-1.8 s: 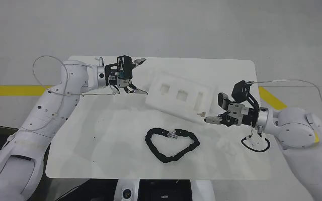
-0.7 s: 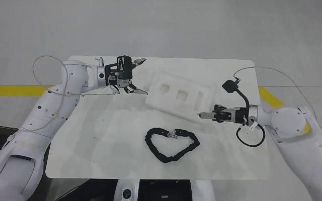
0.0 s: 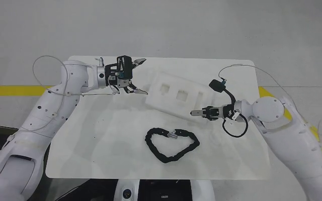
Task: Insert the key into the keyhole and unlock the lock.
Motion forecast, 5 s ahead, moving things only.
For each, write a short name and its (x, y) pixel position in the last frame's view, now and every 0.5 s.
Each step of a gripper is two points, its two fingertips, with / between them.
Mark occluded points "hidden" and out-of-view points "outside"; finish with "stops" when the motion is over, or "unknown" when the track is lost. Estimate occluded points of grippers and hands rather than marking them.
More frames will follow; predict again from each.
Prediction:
small metal key: hidden hidden hidden hidden (204, 113) (214, 108) (213, 107) (208, 109) stops
white foam block with cutouts: (180, 96) (180, 96) (180, 97) (179, 97) (181, 97) (188, 96) (191, 96) stops
robot's left gripper: (145, 59)/(147, 95) (145, 59)/(147, 95) (145, 59)/(147, 95) (145, 59)/(147, 95) (145, 59)/(147, 95) (145, 59)/(147, 95) (145, 59)/(147, 95) (145, 59)/(147, 95) (145, 59)/(147, 95) (162, 79)/(154, 112) (176, 102)/(165, 133)
robot's right gripper: (190, 113)/(206, 113) (189, 115)/(204, 116) (191, 115)/(202, 116) (194, 115)/(201, 116) (201, 113)/(201, 113) (214, 109)/(215, 109) (216, 107)/(217, 107) (208, 112)/(208, 112) (209, 110)/(209, 110) stops

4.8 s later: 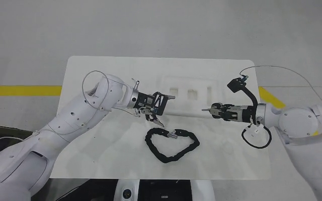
small metal key: (208, 110) (212, 110) (216, 111) (218, 111) (218, 111) (218, 111) (218, 111) (218, 111) (217, 112) (195, 120) (190, 122)
black chain lock with silver padlock: (172, 145) (172, 145) (172, 145) (172, 145) (172, 145) (172, 144) (173, 144) (173, 143) (171, 137) (170, 135) (170, 133)
robot's left gripper: (174, 96)/(162, 127) (177, 110)/(166, 141) (175, 121)/(164, 151) (175, 121)/(164, 151) (176, 121)/(166, 148) (175, 126)/(169, 142) (174, 128)/(171, 137) (174, 129)/(173, 132) (172, 117)/(172, 120) (171, 115)/(171, 118) (172, 110)/(172, 114)
robot's right gripper: (209, 110)/(209, 110) (217, 107)/(217, 107) (219, 112)/(219, 112) (219, 112)/(219, 112) (219, 112)/(219, 112) (219, 112)/(219, 112) (219, 112)/(219, 112) (219, 112)/(219, 112) (218, 112)/(218, 112) (195, 124)/(195, 123) (188, 121)/(189, 121)

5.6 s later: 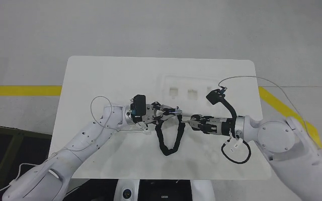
small metal key: (187, 122) (185, 120) (184, 118) (184, 119) (184, 120) (182, 122) (184, 122) (192, 121) (196, 124) (198, 125) (199, 125)
black chain lock with silver padlock: (170, 131) (170, 133) (171, 134) (171, 134) (172, 135) (174, 135) stops
robot's left gripper: (175, 110)/(175, 114) (177, 116)/(177, 120) (177, 117)/(178, 120) (176, 115)/(177, 119) (179, 118)/(179, 122) (180, 117)/(180, 123) (179, 118)/(179, 118) (178, 118)/(178, 128) (177, 114)/(178, 126) (176, 113)/(176, 129) (176, 114)/(176, 131)
robot's right gripper: (188, 122)/(188, 122) (185, 117)/(185, 117) (183, 118)/(184, 118) (189, 117)/(189, 116) (183, 119)/(183, 119) (182, 119)/(182, 119) (182, 118)/(182, 118) (193, 118)/(193, 118) (196, 120)/(196, 120) (197, 121)/(197, 121) (198, 121)/(198, 121)

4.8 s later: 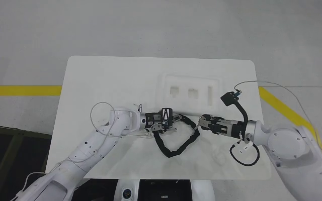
small metal key: (198, 125) (199, 125) (199, 125) (198, 125) (194, 124) (191, 121) (188, 118) (185, 116) stops
robot's left gripper: (176, 113)/(176, 131) (177, 113)/(176, 129) (178, 112)/(178, 125) (181, 117)/(181, 118) (180, 118)/(180, 119) (176, 121)/(176, 122) (178, 117)/(178, 118) stops
robot's right gripper: (198, 121)/(198, 121) (199, 121)/(199, 121) (199, 121)/(199, 121) (197, 122)/(197, 122) (193, 120)/(193, 120) (188, 117)/(189, 116) (185, 115)/(185, 115) (184, 112)/(185, 111) stops

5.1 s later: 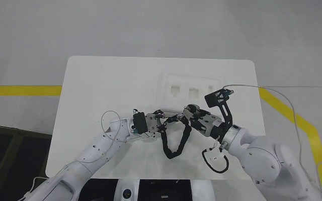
robot's right gripper: (183, 110)/(183, 110) (182, 110)/(182, 110) (181, 110)/(182, 110) (181, 111)/(182, 110) (179, 113)/(180, 112) (174, 115)/(181, 112) (174, 115)/(185, 109) (191, 107)/(193, 106) (190, 107)/(190, 107) (187, 107)/(187, 107) (185, 108)/(185, 108)

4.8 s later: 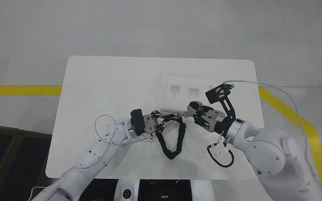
robot's right gripper: (186, 108)/(186, 108) (183, 108)/(184, 108) (183, 107)/(183, 107) (189, 101)/(189, 101) (192, 107)/(192, 107) (186, 106)/(186, 106) (188, 101)/(189, 101) (186, 102)/(186, 102) (190, 96)/(190, 96) (185, 102)/(185, 102) (188, 99)/(188, 99)

